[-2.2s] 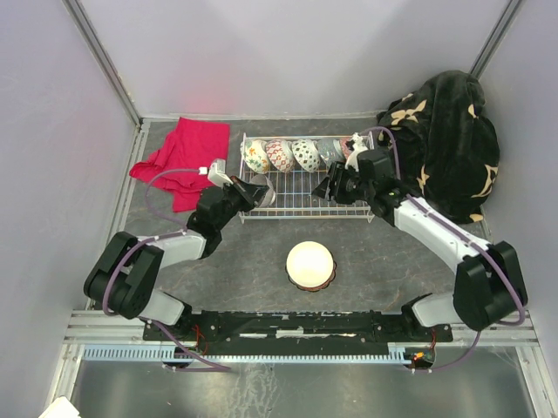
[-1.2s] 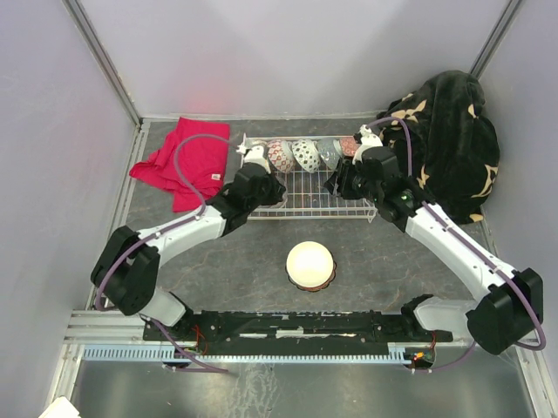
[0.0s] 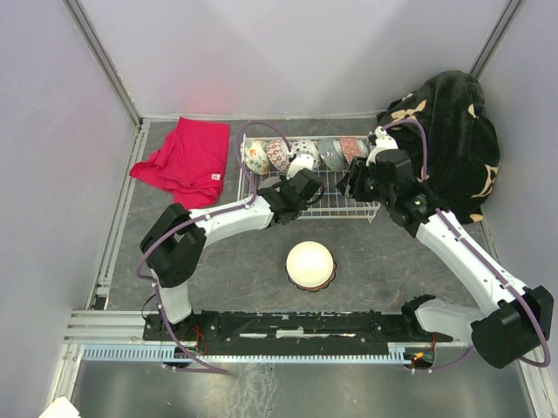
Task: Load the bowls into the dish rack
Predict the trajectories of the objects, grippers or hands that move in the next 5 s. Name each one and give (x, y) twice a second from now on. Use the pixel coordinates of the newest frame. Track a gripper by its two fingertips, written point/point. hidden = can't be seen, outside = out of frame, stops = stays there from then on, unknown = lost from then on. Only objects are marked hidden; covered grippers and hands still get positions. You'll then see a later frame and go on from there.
robot's left gripper: (295, 196)/(295, 196) (294, 188)/(294, 188) (280, 186)/(280, 186) (280, 185)/(280, 185) (280, 187)/(280, 187) (277, 187)/(277, 187) (273, 187)/(273, 187) (273, 188)/(273, 188) (271, 186)/(271, 186) stops
robot's right gripper: (338, 184)/(350, 185) (338, 186)/(350, 187) (328, 188)/(344, 189) (308, 189)/(321, 191) (295, 187)/(305, 188) (292, 187)/(303, 188) (291, 189)/(302, 190) (291, 191)/(298, 191) (287, 190)/(293, 190) stops

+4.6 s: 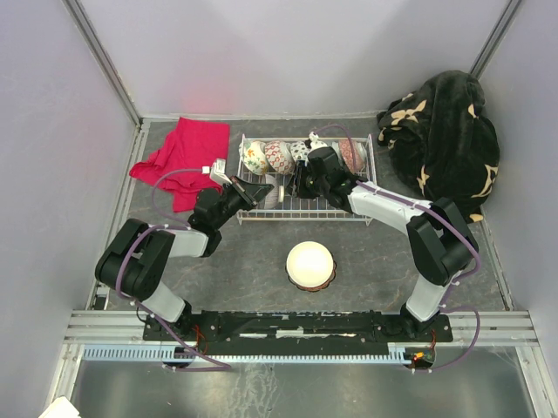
robot's left gripper: (271, 186)/(271, 186) (269, 186)/(270, 185) (270, 186)/(270, 186) (261, 191)/(268, 188) (275, 187)/(287, 188) (275, 191)/(286, 193) (283, 191)/(283, 191) (273, 183)/(273, 183) (279, 186)/(279, 186) (276, 187)/(276, 187) (272, 186)/(272, 186)
robot's right gripper: (285, 190)/(291, 190) (282, 190)/(288, 190) (280, 189)/(288, 190) (284, 190)/(293, 191) (288, 189)/(298, 190) (309, 184)/(319, 186) (311, 183)/(321, 185) (309, 185)/(319, 188) (311, 187)/(320, 189) (308, 191)/(319, 191) (309, 196)/(320, 195)

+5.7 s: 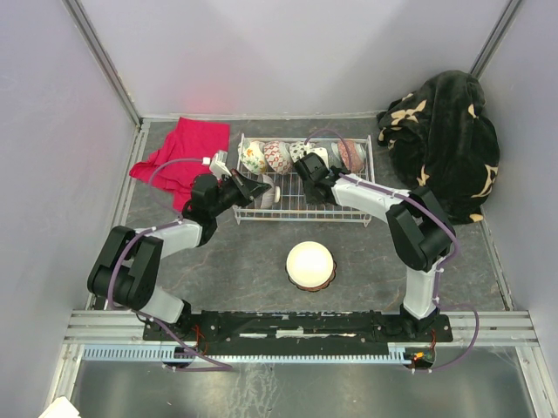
grey striped bowl: (269, 192) (271, 192) (271, 192) (269, 191) (267, 189) (264, 187) (261, 184) (254, 183) (249, 189) (249, 201) (260, 206)
white wire dish rack: (304, 179) (304, 179) (304, 179) (303, 179) (303, 179) (301, 179) (299, 180) (297, 180) (296, 181) (295, 187) (296, 192)
orange and green floral bowl: (254, 157) (254, 157) (253, 157) (253, 157) (252, 156) (251, 155) (249, 154) (249, 154) (248, 156) (244, 164) (242, 171)
red and white patterned bowl: (277, 157) (277, 157) (277, 157) (277, 157) (277, 157) (275, 156) (274, 156) (273, 156) (272, 158) (268, 164) (266, 170)
white bowl with dark spots: (303, 157) (303, 157) (303, 157) (303, 157) (303, 157) (301, 157) (300, 157) (298, 158) (297, 159) (294, 164) (293, 169)
blue-grey bowl: (328, 156) (328, 156) (328, 156) (328, 157) (327, 157) (326, 157) (324, 158) (324, 158) (322, 160) (319, 163) (318, 167)
pink patterned bowl: (350, 155) (350, 155) (350, 155) (350, 156) (350, 156) (349, 157) (348, 159) (347, 159) (346, 160) (344, 162) (339, 165)
robot's left gripper: (269, 186)/(269, 186) (269, 188)/(269, 188) (269, 187)/(269, 187) (266, 185)/(266, 185) (267, 184)/(267, 184) (262, 183)/(262, 183) (262, 182)/(262, 182) (258, 181)/(259, 181) (251, 184)/(251, 184) (254, 196)/(254, 196) (269, 199)/(269, 199)
robot's right gripper: (313, 199)/(322, 197) (313, 198)/(322, 197) (313, 199)/(322, 197) (313, 196)/(322, 195) (312, 193)/(321, 192) (310, 195)/(319, 194) (294, 196)/(304, 194) (306, 199)/(318, 197) (316, 198)/(320, 197) (322, 193)/(329, 192) (316, 187)/(328, 185)

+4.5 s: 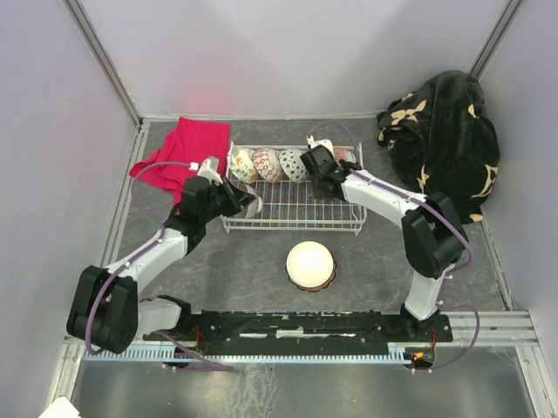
grey striped bowl: (249, 202) (259, 206) stops
robot's left gripper: (255, 198)/(255, 198) (269, 199)/(269, 199) (270, 203)/(270, 203) (279, 206)/(279, 206) (284, 204)/(284, 204) (278, 210)/(278, 210) (275, 207)/(280, 208) (279, 203)/(286, 205) stops
robot's right gripper: (321, 192)/(328, 191) (315, 188)/(327, 186) (303, 182)/(319, 180) (317, 187)/(334, 183) (315, 192)/(332, 188) (316, 190)/(333, 186) (317, 190)/(334, 186) (317, 190)/(335, 186) (320, 189)/(338, 186) (323, 188)/(341, 186) (326, 189)/(343, 186)

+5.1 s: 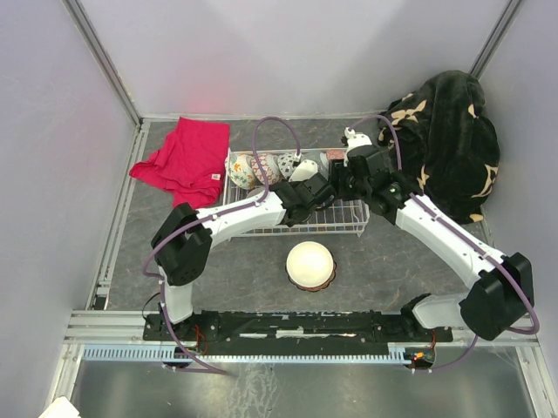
robot's left gripper: (283, 203)/(283, 203) (281, 199)/(281, 199) (277, 180)/(277, 180) (285, 193)/(289, 193) (284, 200)/(292, 201) (287, 202)/(292, 202) (291, 203)/(291, 203) (282, 190)/(282, 190) (270, 200)/(270, 200) (262, 199)/(262, 199) (257, 199)/(257, 199)
robot's right gripper: (326, 189)/(343, 186) (329, 186)/(346, 184) (330, 186)/(348, 185) (332, 185)/(350, 184) (338, 183)/(355, 183) stops

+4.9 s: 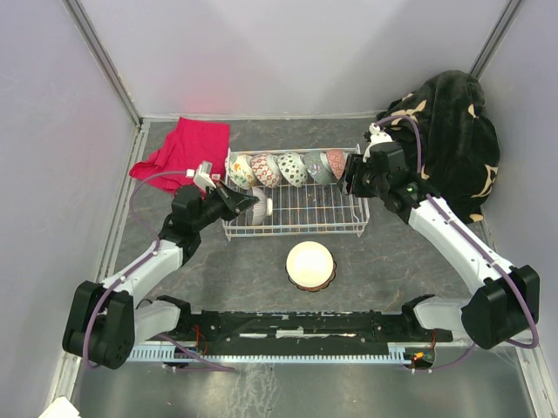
robot's right gripper: (338, 183)/(355, 184) (338, 184)/(354, 185) (336, 184)/(353, 185) (335, 184)/(351, 185) (339, 186)/(355, 187) (316, 209)/(333, 205) (316, 218)/(332, 213) (319, 217)/(333, 213) (309, 209)/(326, 203) (305, 212)/(323, 205) (296, 209)/(313, 202)

